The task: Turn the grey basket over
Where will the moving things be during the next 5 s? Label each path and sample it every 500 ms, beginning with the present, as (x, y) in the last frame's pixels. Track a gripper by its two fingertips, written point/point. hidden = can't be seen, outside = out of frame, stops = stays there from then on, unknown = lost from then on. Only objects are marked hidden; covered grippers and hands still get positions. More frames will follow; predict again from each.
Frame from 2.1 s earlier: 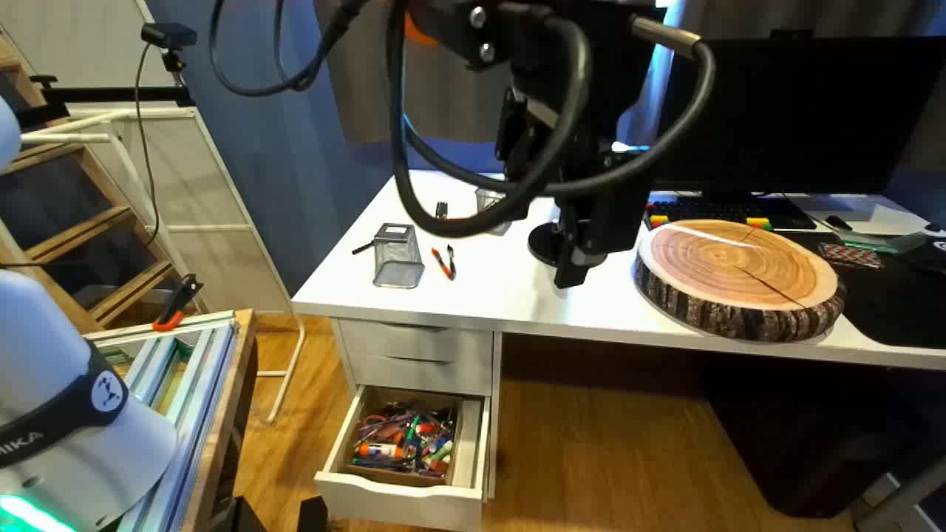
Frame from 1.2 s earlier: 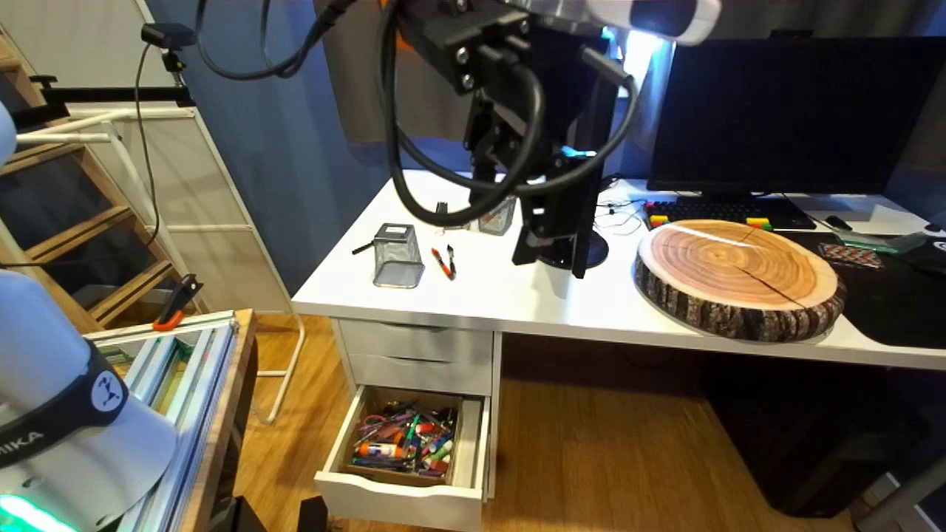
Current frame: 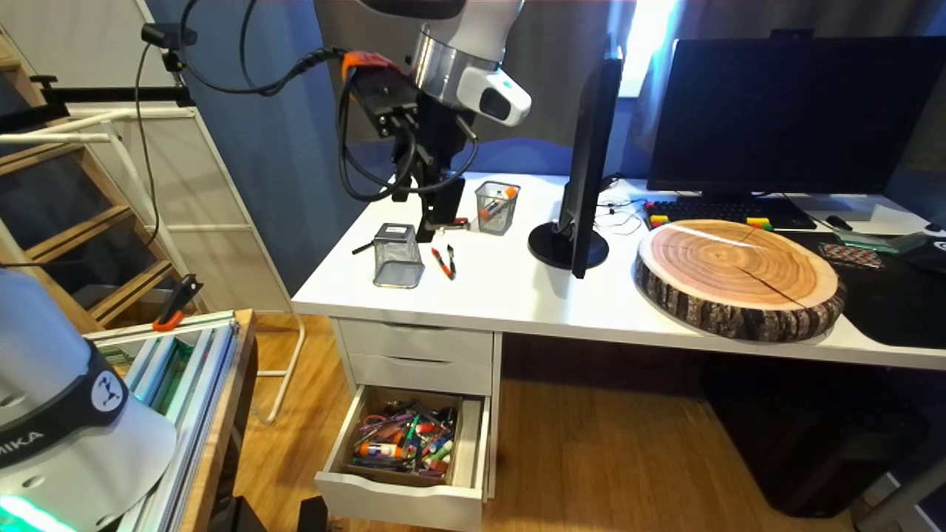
grey mesh basket: (396, 256) (396, 256) (396, 256) (396, 256) (396, 256) (396, 256) (395, 257) (397, 255) (405, 248) (415, 244) (422, 251)
gripper: (424, 241)/(402, 204) (406, 236)/(394, 200) (394, 242)/(396, 213) (410, 247)/(413, 220) (414, 251)/(417, 225) (411, 253)/(414, 227) (408, 255)/(411, 234) (410, 253)/(412, 231) (418, 235)/(420, 215) (422, 234)/(427, 218) (424, 235)/(431, 220)

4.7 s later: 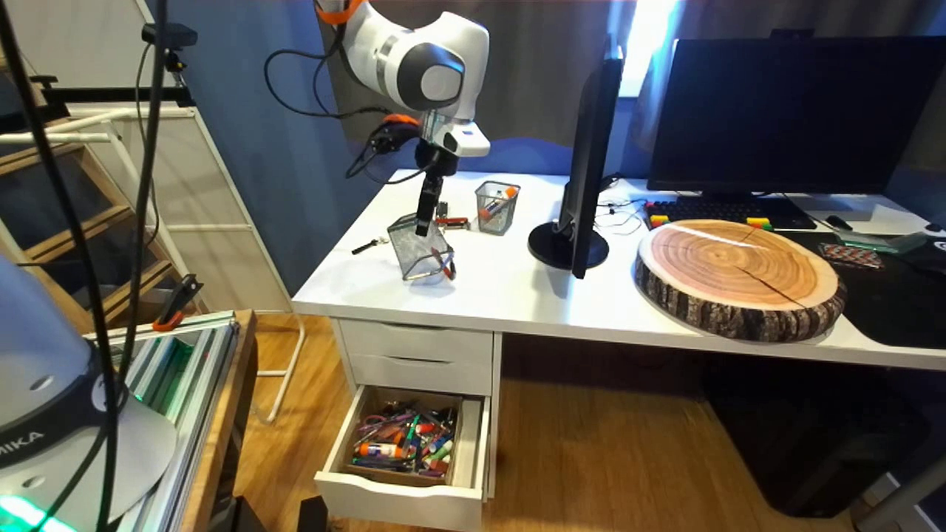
grey mesh basket: (420, 247) (425, 254) (428, 257) (429, 262) (429, 265) (429, 268) (426, 269) (418, 272) stops
gripper: (423, 234)/(429, 218) (424, 237)/(432, 223) (423, 238)/(434, 226) (421, 244)/(433, 232) (418, 245)/(429, 233) (415, 248)/(426, 236) (410, 252)/(422, 240) (407, 249)/(421, 236) (419, 242)/(430, 227) (432, 239)/(436, 217) (422, 256)/(428, 226)

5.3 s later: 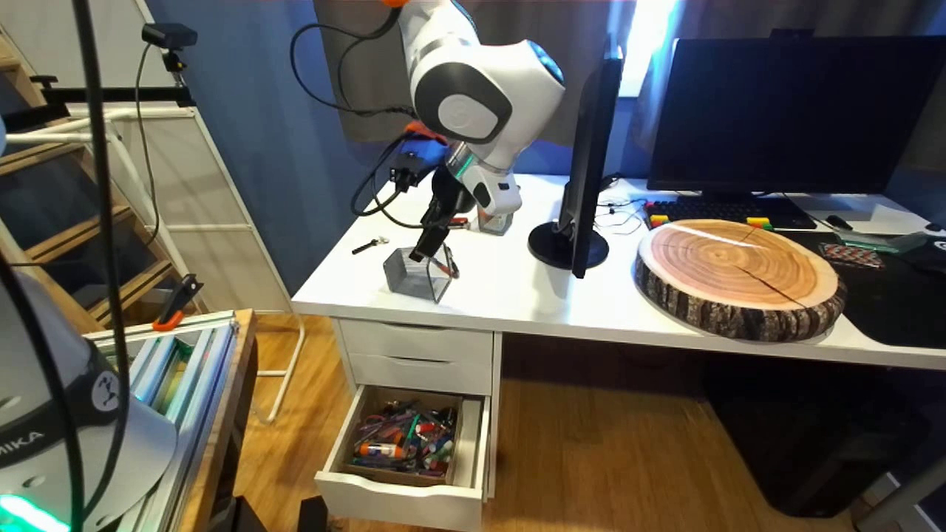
grey mesh basket: (418, 272) (418, 272) (418, 272) (418, 272) (418, 272) (415, 269) (410, 247) (402, 231) (413, 246) (422, 255) (429, 263)
gripper: (416, 259)/(426, 228) (410, 277)/(428, 246) (416, 279)/(439, 250) (415, 286)/(442, 259) (415, 286)/(436, 266) (418, 275)/(424, 269) (415, 257)/(418, 254) (406, 235)/(407, 233) (415, 242)/(416, 240) (425, 250)/(426, 247) (423, 257)/(425, 250)

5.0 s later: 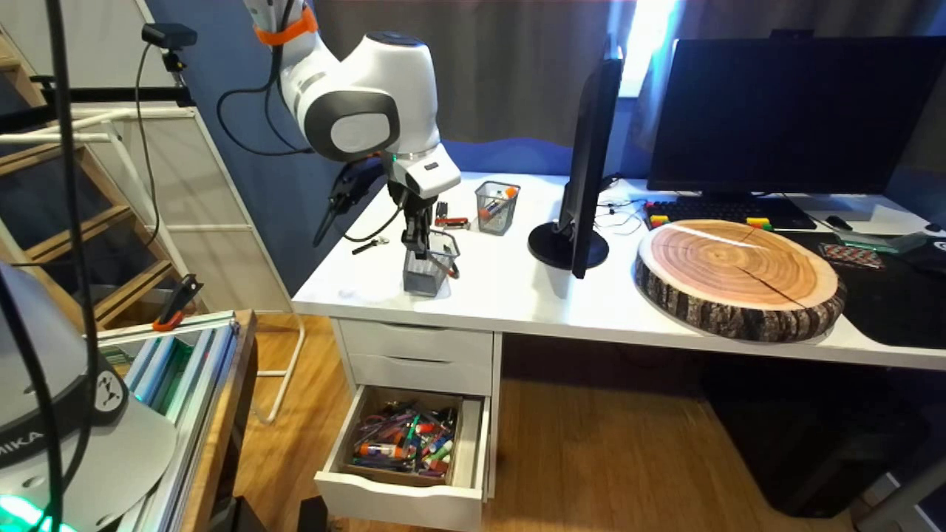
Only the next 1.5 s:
gripper: (423, 257)/(425, 250) (421, 260)/(427, 236) (406, 244)/(408, 215) (392, 204)/(380, 181)

